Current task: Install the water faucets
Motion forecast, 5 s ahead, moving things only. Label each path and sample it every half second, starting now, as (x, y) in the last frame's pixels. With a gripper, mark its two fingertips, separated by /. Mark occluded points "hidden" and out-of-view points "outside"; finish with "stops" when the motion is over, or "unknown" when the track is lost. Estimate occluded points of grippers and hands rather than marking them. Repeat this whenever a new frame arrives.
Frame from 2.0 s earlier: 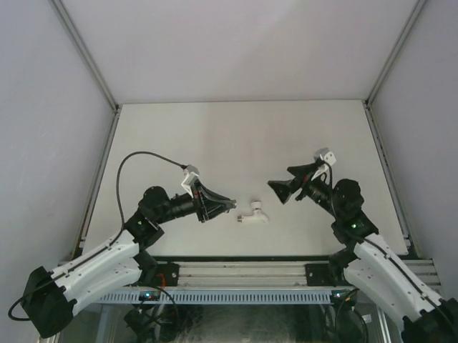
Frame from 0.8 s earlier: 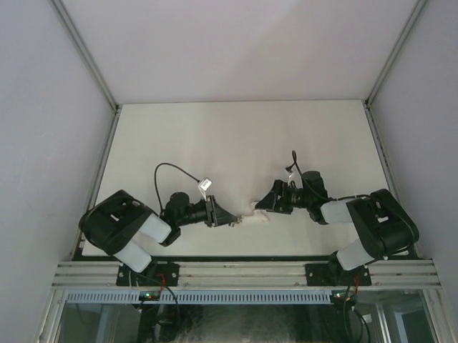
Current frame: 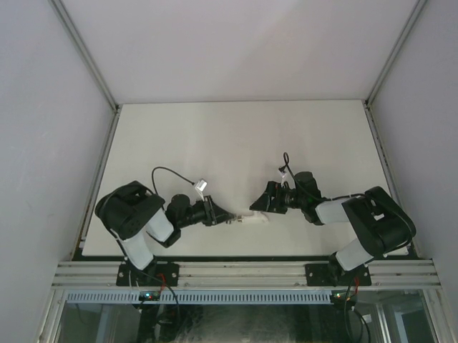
white plastic faucet: (254, 214) (254, 214) (254, 214) (254, 214) (255, 214) (256, 216) (260, 210) (262, 211) (264, 212) (265, 213) (257, 212)
metal tee fitting: (230, 219) (231, 219) (232, 219) (232, 220) (233, 221) (233, 222) (235, 215) (227, 213) (218, 212) (211, 211) (212, 208)
robot's left gripper: (231, 214)/(233, 214) (234, 214)/(235, 214) (234, 214)/(236, 214) (235, 216)/(236, 216) (236, 218)/(238, 218) (236, 218)/(238, 218) (237, 213)/(239, 213) (233, 198)/(233, 201) (226, 203)/(226, 208) (216, 205)/(215, 210) (214, 205)/(212, 211)
robot's right gripper: (250, 207)/(261, 209) (250, 207)/(261, 209) (255, 210)/(267, 211) (250, 210)/(259, 213) (248, 212)/(255, 214) (246, 217)/(250, 218) (250, 213)/(253, 213) (270, 195)/(273, 190) (265, 211)/(266, 201) (254, 215)/(254, 204) (249, 212)/(251, 201)

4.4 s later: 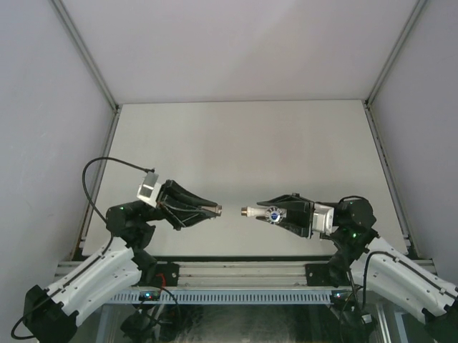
white plastic faucet: (266, 213) (258, 212) (250, 210) (248, 210) (250, 210) (250, 209) (254, 208) (254, 209) (251, 210) stops
metal tee fitting: (211, 211) (212, 209) (212, 206) (213, 206) (213, 205) (213, 205) (211, 203) stops
robot's left gripper: (217, 205)/(215, 211) (214, 205)/(212, 211) (217, 201)/(216, 206) (219, 200)/(218, 204) (218, 200)/(217, 204) (218, 199)/(217, 204) (218, 196)/(216, 200) (217, 195)/(216, 196) (218, 198)/(217, 197) stops
robot's right gripper: (256, 215)/(257, 204) (250, 211)/(251, 200) (240, 212)/(241, 201) (238, 210)/(239, 200) (241, 210)/(242, 199) (239, 208)/(240, 198) (243, 207)/(245, 197) (245, 207)/(247, 199) (246, 207)/(248, 200) (242, 209)/(242, 202) (241, 208)/(242, 201)

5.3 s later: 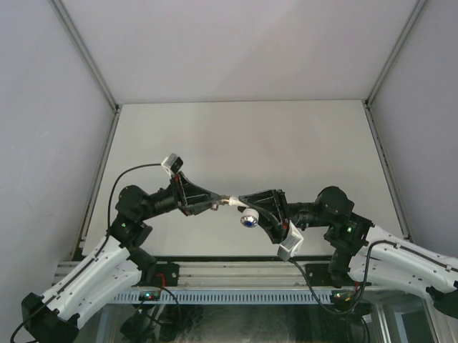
white plastic faucet: (245, 209) (245, 209) (245, 209) (247, 209) (247, 208) (246, 206) (247, 203) (246, 198) (244, 193) (243, 187) (243, 183)
metal tee fitting: (215, 201) (215, 200) (215, 201) (215, 202) (214, 201) (213, 200) (212, 199) (211, 197) (209, 196) (208, 193) (207, 191)
robot's left gripper: (221, 199)/(219, 196) (221, 198)/(219, 195) (222, 198)/(220, 196) (222, 198)/(220, 197) (222, 198)/(220, 197) (221, 195)/(219, 195) (220, 195)/(218, 195) (219, 192)/(217, 194) (215, 190)/(215, 193) (214, 188)/(214, 192) (213, 186)/(213, 192)
robot's right gripper: (238, 207)/(239, 200) (238, 207)/(239, 200) (238, 208)/(238, 201) (240, 206)/(241, 197) (238, 208)/(238, 199) (235, 206)/(236, 196) (235, 206)/(236, 194) (233, 202)/(234, 191) (232, 199)/(233, 188) (232, 193)/(232, 183) (230, 189)/(230, 182)

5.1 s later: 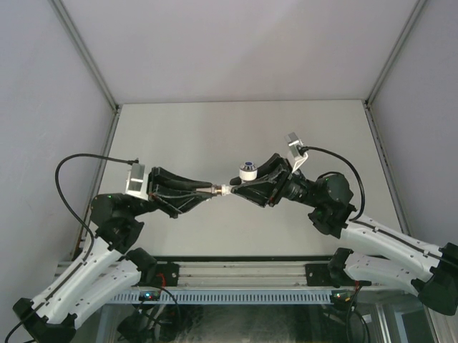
metal tee fitting: (207, 191) (208, 189) (206, 189) (207, 191) (207, 195) (208, 196) (208, 194) (209, 192) (215, 190) (221, 187) (223, 186)
robot's left gripper: (213, 186)/(213, 192) (214, 185)/(215, 191) (213, 184)/(215, 191) (213, 187)/(214, 194) (211, 191)/(212, 197) (212, 193)/(213, 199) (212, 188)/(213, 207) (204, 174)/(214, 205) (187, 169)/(207, 196) (200, 177)/(210, 176) (215, 181)/(215, 175)
robot's right gripper: (231, 188)/(230, 181) (230, 182)/(230, 179) (228, 178)/(227, 178) (228, 179)/(227, 182) (226, 183)/(226, 189) (226, 185)/(226, 191) (229, 183)/(229, 189) (230, 183)/(231, 187) (238, 180)/(239, 182) (241, 178)/(243, 179) (243, 176)/(243, 176)

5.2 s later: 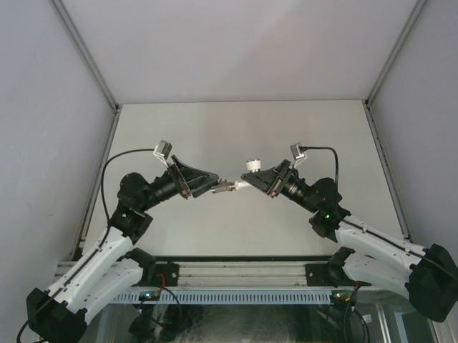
white plastic faucet: (250, 177) (250, 177) (249, 178) (246, 184) (244, 186) (244, 188) (244, 190) (245, 191) (245, 192) (245, 197) (245, 202)
metal tee fitting: (223, 186) (222, 186) (220, 186) (217, 190) (215, 192) (213, 195) (213, 196) (214, 196) (216, 196) (215, 200) (214, 202)
robot's left gripper: (218, 182)/(218, 176) (227, 187)/(227, 184) (226, 185)/(227, 185) (221, 189)/(222, 193) (219, 191)/(220, 196) (218, 192)/(218, 197) (217, 195)/(217, 200) (218, 195)/(219, 200) (220, 195)/(221, 200) (220, 198)/(221, 203) (219, 199)/(219, 204)
robot's right gripper: (243, 175)/(243, 175) (241, 174)/(242, 175) (241, 175)/(241, 176) (238, 182)/(239, 184) (238, 186)/(239, 186) (248, 200)/(254, 177) (255, 211)/(264, 178) (252, 194)/(260, 172) (246, 192)/(248, 182) (248, 199)/(249, 193) (248, 205)/(248, 198)

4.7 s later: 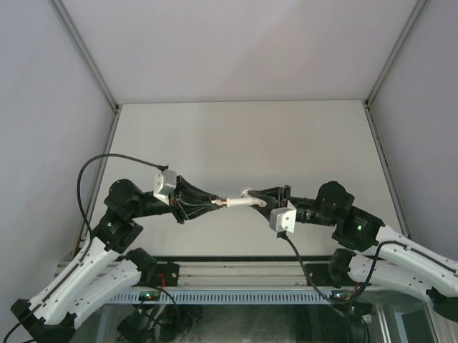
metal tee fitting: (214, 202) (213, 203) (210, 205) (209, 202) (208, 199) (208, 199) (209, 199) (208, 195) (209, 191) (211, 193) (216, 197)
robot's left gripper: (219, 198)/(220, 203) (219, 199)/(219, 204) (215, 201)/(216, 207) (212, 198)/(213, 203) (213, 196)/(214, 201) (213, 197)/(214, 202) (214, 196)/(215, 202) (210, 192)/(211, 197) (212, 190)/(214, 194) (215, 190)/(216, 195) (219, 197)/(220, 202)
robot's right gripper: (248, 202)/(248, 194) (247, 207)/(248, 200) (243, 211)/(243, 205) (237, 205)/(238, 203) (245, 201)/(249, 186) (252, 189)/(264, 167) (258, 197)/(267, 169) (255, 194)/(260, 175) (244, 195)/(247, 182) (243, 193)/(244, 189) (247, 203)/(247, 199)

